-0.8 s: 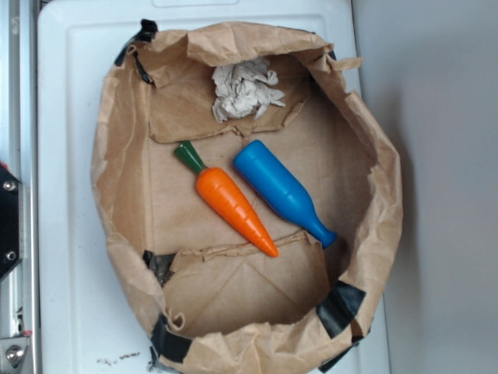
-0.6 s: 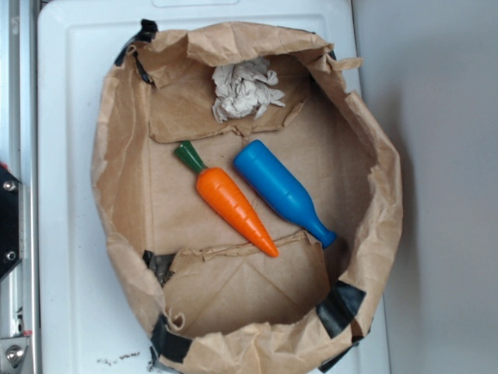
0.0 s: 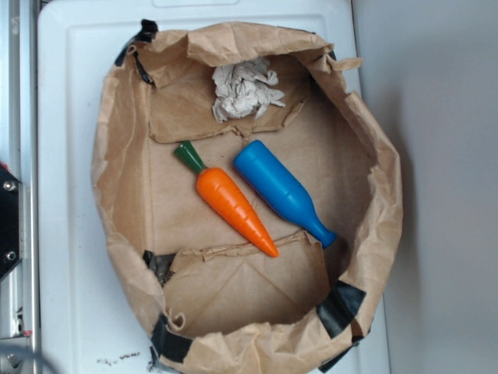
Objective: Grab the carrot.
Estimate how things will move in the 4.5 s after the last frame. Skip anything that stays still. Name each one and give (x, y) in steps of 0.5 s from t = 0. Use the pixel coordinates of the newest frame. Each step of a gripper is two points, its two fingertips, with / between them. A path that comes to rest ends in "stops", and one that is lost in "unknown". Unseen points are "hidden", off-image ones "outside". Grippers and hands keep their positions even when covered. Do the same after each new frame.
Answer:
blue plastic bottle: (281, 189) (281, 189) (281, 189) (281, 189) (281, 189) (281, 189) (281, 189) (282, 189) (286, 186) (292, 182)
black robot gripper: outside (138, 138)/(132, 260) (173, 125)/(168, 242) (209, 113)/(204, 225) (227, 113)/(222, 220) (218, 132)/(213, 236) (209, 152)/(204, 251) (216, 167)/(207, 257) (230, 173)/(220, 235) (235, 179)/(226, 224)

